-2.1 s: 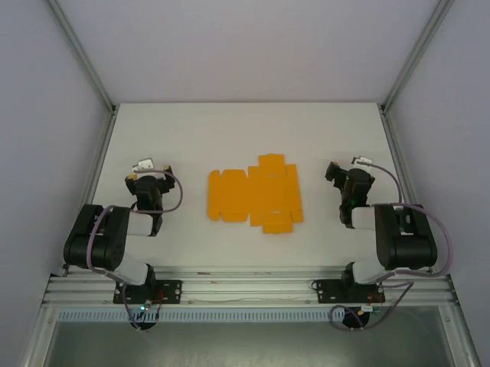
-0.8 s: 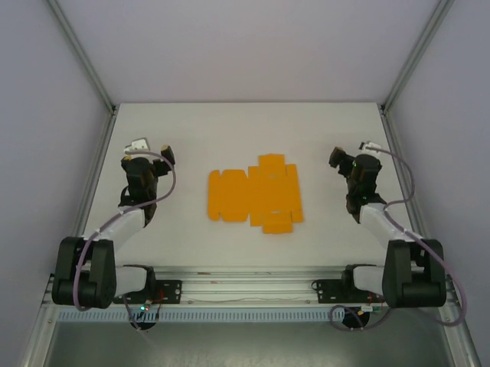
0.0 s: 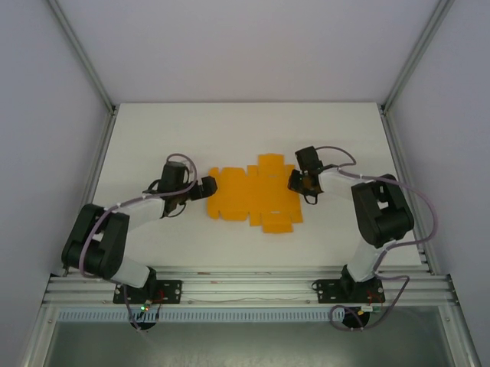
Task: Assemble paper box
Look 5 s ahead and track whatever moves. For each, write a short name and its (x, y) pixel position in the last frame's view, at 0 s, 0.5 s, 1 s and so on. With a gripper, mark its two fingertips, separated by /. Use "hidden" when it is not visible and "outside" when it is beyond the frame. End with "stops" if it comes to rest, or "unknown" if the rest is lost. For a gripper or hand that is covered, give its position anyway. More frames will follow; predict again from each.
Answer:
orange paper box: (257, 193) (257, 192) (256, 179) (254, 159) (253, 157) (251, 164) (248, 178) (246, 193) (245, 195) (245, 194) (246, 190)
robot's left gripper: (193, 187)/(214, 183) (216, 186)/(230, 182) (229, 172)/(229, 171) (216, 153)/(216, 153) (211, 157)/(212, 157) (175, 173)/(198, 167) (198, 161)/(220, 156) (233, 143)/(251, 141) (242, 155)/(258, 153) (251, 152)/(255, 150) (240, 159)/(254, 156)
robot's right gripper: (289, 185)/(294, 186) (286, 183)/(292, 184) (281, 177)/(299, 179) (293, 172)/(308, 168) (295, 168)/(296, 167) (288, 178)/(288, 178) (275, 171)/(275, 171) (268, 167)/(268, 166) stops

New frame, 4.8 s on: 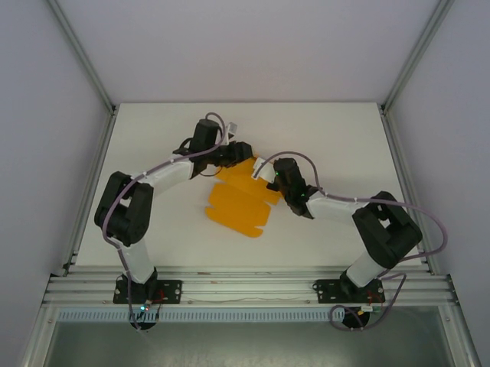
robot's left gripper: (251, 155)/(256, 152) (197, 161)/(219, 157) (187, 171)/(208, 166) (206, 172)/(223, 171) (198, 171)/(217, 168) (188, 169)/(208, 167) (197, 170)/(213, 174) (217, 158)/(220, 158) (209, 165)/(226, 167) (187, 170)/(207, 170) (207, 181)/(224, 183)
robot's right gripper: (270, 164)/(270, 163) (273, 161)/(273, 161) (273, 167)/(273, 167) (273, 166)/(273, 166) (274, 167)/(274, 167) (271, 170)/(271, 170) (269, 172)/(269, 172) (268, 176)/(268, 176) stops

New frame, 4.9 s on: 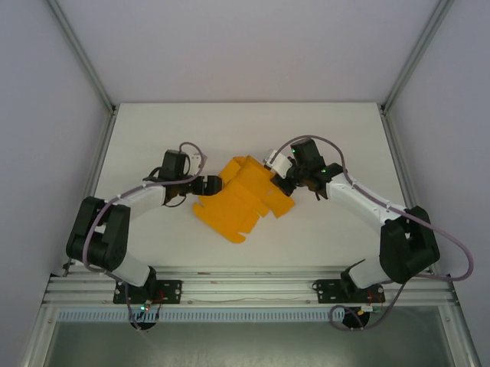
orange paper box: (240, 196) (248, 198) (255, 192) (253, 188) stops
robot's left gripper: (205, 180)/(222, 183) (203, 175)/(224, 181) (186, 166)/(209, 167) (179, 172)/(203, 168) (206, 172)/(223, 174) (218, 172)/(233, 176) (217, 183)/(230, 187) (223, 174)/(236, 179) (229, 172)/(240, 176) (233, 168)/(240, 171) (232, 166)/(234, 167)
robot's right gripper: (269, 177)/(269, 177) (271, 175)/(271, 175) (266, 162)/(266, 162) (260, 160)/(260, 160) (257, 161)/(257, 161) (259, 163)/(259, 163) stops

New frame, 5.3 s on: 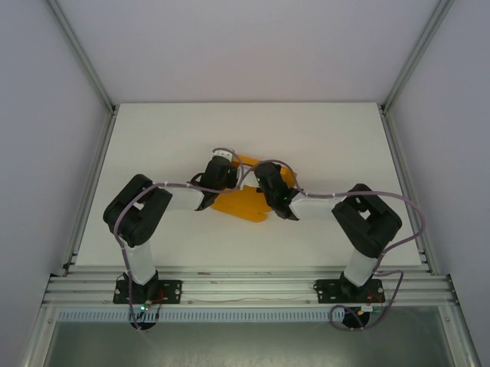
robot's left gripper: (232, 166)/(233, 166) (225, 168)/(233, 169) (230, 163)/(235, 165) (233, 164)/(234, 165) (233, 167)/(235, 167) (235, 170)/(236, 170) (231, 174)/(239, 177) (232, 173)/(233, 173) (227, 168)/(228, 169) (228, 170)/(229, 170) (230, 166)/(231, 166)
robot's right gripper: (259, 165)/(259, 164) (257, 166)/(257, 165) (257, 166)/(257, 166) (257, 169)/(257, 165) (260, 184)/(277, 160) (258, 160)/(281, 147) (254, 168)/(275, 153) (260, 164)/(283, 150) (281, 162)/(308, 152) (264, 168)/(288, 158) (264, 157)/(291, 153)

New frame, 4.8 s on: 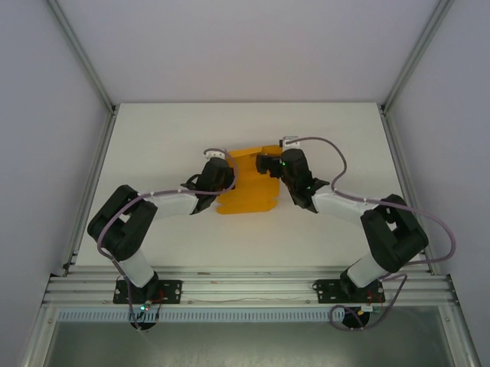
orange paper box: (251, 178) (252, 177) (251, 176) (250, 175) (250, 176) (250, 175) (248, 176) (247, 176) (250, 172) (254, 167) (253, 169)
robot's left gripper: (229, 168)/(230, 168) (229, 160)/(230, 160) (227, 162)/(228, 162) (226, 161)/(227, 161) (226, 161)/(227, 161) (226, 158)/(227, 158) (227, 158)/(228, 158) (229, 158)/(230, 158) stops
robot's right gripper: (259, 157)/(284, 151) (284, 167)/(311, 166) (290, 175)/(316, 176) (275, 165)/(299, 164) (260, 166)/(283, 163) (288, 162)/(315, 159) (291, 160)/(312, 153) (267, 171)/(280, 157) (264, 155)/(268, 153) (268, 144)/(269, 143) (270, 147)/(277, 145)

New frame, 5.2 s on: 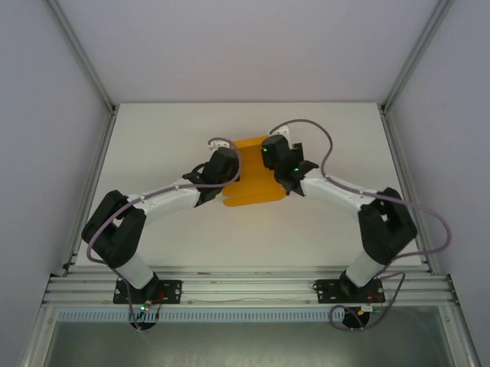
orange paper box: (252, 171) (242, 180) (239, 190) (241, 200) (247, 198) (249, 198) (250, 198) (245, 192) (239, 186) (238, 181) (240, 178)
robot's left gripper: (231, 160)/(232, 160) (228, 160)/(229, 160) (224, 178)/(225, 179) (232, 185)/(232, 186) (242, 184)/(242, 185) (247, 171)/(249, 187) (239, 128)/(256, 152) (166, 154)/(196, 155) (158, 172)/(188, 169) (158, 170)/(187, 165) (176, 163)/(204, 164)
robot's right gripper: (267, 152)/(288, 144) (286, 149)/(316, 145) (312, 166)/(342, 168) (315, 174)/(345, 176) (315, 177)/(345, 179) (313, 178)/(342, 179) (307, 177)/(336, 174) (254, 183)/(262, 162) (247, 184)/(249, 178) (258, 182)/(260, 181) (251, 190)/(269, 187)

